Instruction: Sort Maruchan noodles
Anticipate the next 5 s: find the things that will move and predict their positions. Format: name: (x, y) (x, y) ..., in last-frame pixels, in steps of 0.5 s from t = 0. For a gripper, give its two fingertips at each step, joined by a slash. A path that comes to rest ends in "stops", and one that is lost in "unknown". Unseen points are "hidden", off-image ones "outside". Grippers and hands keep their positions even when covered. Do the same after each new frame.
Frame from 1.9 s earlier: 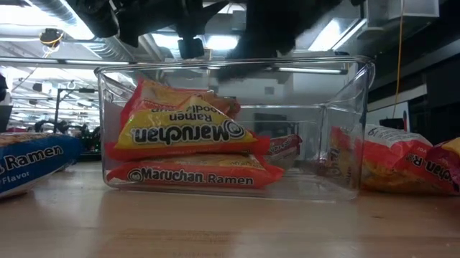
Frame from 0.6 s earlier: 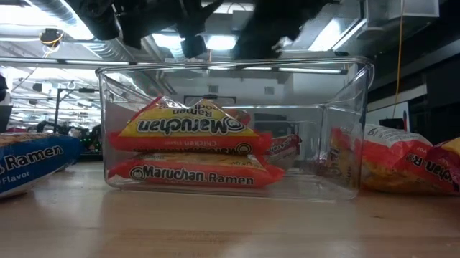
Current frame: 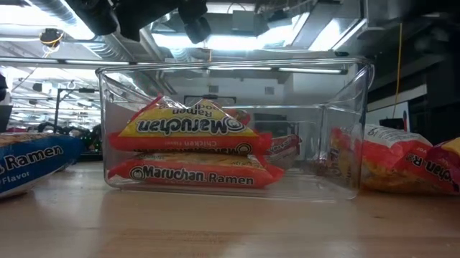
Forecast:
orange chicken ramen packet: hidden hidden hidden hidden hidden (404, 34) (321, 6) (298, 3) (283, 1) stops
robot's left gripper: outside outside outside outside outside (239, 7)/outside (239, 0)/outside outside (242, 6)/outside (241, 15)/outside (241, 19)/outside
robot's right gripper: outside outside outside outside outside (423, 10)/(422, 10) outside outside outside outside outside

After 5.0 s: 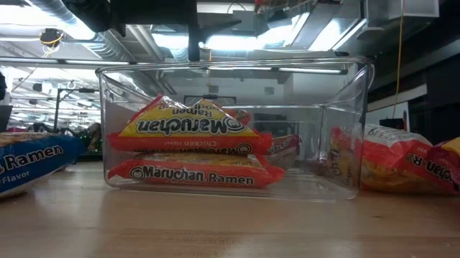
orange chicken ramen packet: (280, 1) (286, 2) (283, 3) (277, 4) (273, 5) (273, 6) (274, 8) (279, 14) (286, 20) (287, 33) (288, 46)
robot's left gripper: (241, 19)/outside (250, 1)/outside outside outside outside outside (262, 1)/(261, 1) (257, 2)/(253, 9) (263, 18)/(254, 27) (278, 59)/(265, 71) (280, 49)/(266, 61)

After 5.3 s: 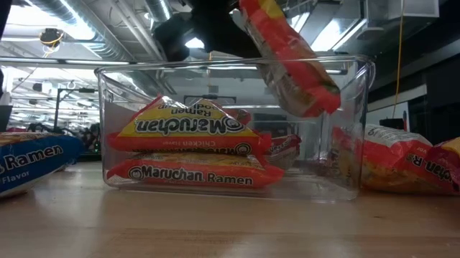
orange chicken ramen packet: (289, 54) (300, 53) (313, 97) (318, 128) stops
blue soy sauce ramen packet: (29, 162) (29, 162) (29, 162) (29, 162) (29, 162) (29, 162) (29, 162) (35, 166) (50, 173) (53, 174) (58, 176)
robot's left gripper: (283, 51)/(270, 62) (288, 47)/(276, 58) (293, 41)/(278, 55) (302, 25)/(290, 43) (196, 14)/(189, 11) (77, 70)/(68, 66) outside outside outside outside outside

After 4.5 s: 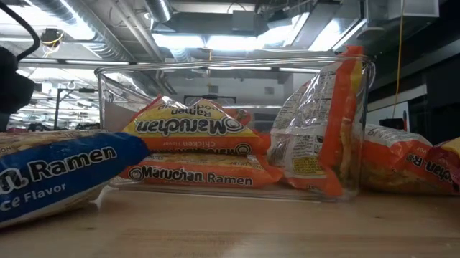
blue soy sauce ramen packet: (53, 174) (58, 176) (64, 177) stops
blue soy sauce ramen packet: hidden hidden (16, 115) (68, 72) (122, 34) (157, 30) (182, 49) (200, 74) (218, 99) (227, 112) (234, 124)
robot's left gripper: outside outside outside (62, 25)/(62, 25) (127, 9)/(127, 9) (157, 14)/(157, 14) (193, 40)/(193, 40) (221, 69)/(221, 69) (229, 89)/(229, 89) (231, 97)/(231, 97) (228, 105)/(228, 105)

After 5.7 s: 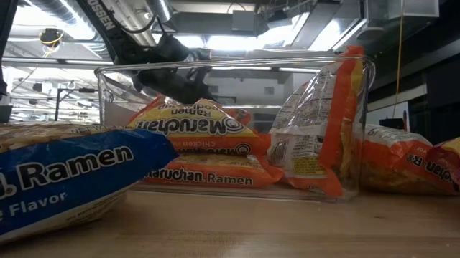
blue soy sauce ramen packet: (237, 130) (237, 130) (237, 130) (237, 130) (237, 130) (239, 130) (241, 130) (241, 130) (241, 130) (241, 130) (248, 130)
robot's left gripper: (226, 110)/(226, 110) (217, 118)/(220, 113) (196, 119)/(199, 116) (201, 122)/(201, 122) (219, 137)/(219, 137) (251, 110)/(251, 110) (264, 95)/(264, 95) (208, 115)/(208, 115) (242, 139)/(242, 139) (265, 126)/(265, 126) (273, 118)/(273, 118)

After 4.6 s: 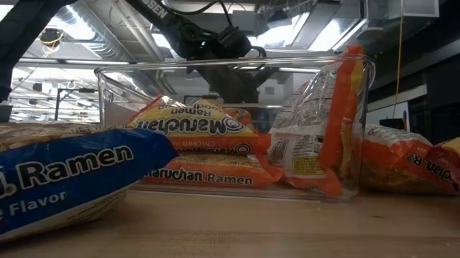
blue soy sauce ramen packet: (241, 130) (250, 130) (250, 130) (250, 130) (250, 130) (250, 130) (250, 130) (253, 130) stops
robot's left gripper: (266, 125)/(266, 125) (272, 115)/(272, 115) (210, 70)/(210, 70) (157, 26)/(159, 25) (144, 21)/(146, 19) (140, 41)/(141, 40) (140, 42)/(142, 41) (148, 38)/(150, 37) (192, 70)/(193, 70) (215, 106)/(215, 106) (216, 124)/(216, 124)
robot's right gripper: outside outside outside outside (232, 83)/(223, 81) (244, 112)/(235, 107) (251, 123)/(245, 120) (258, 106)/(258, 106) (262, 101)/(262, 101) stops

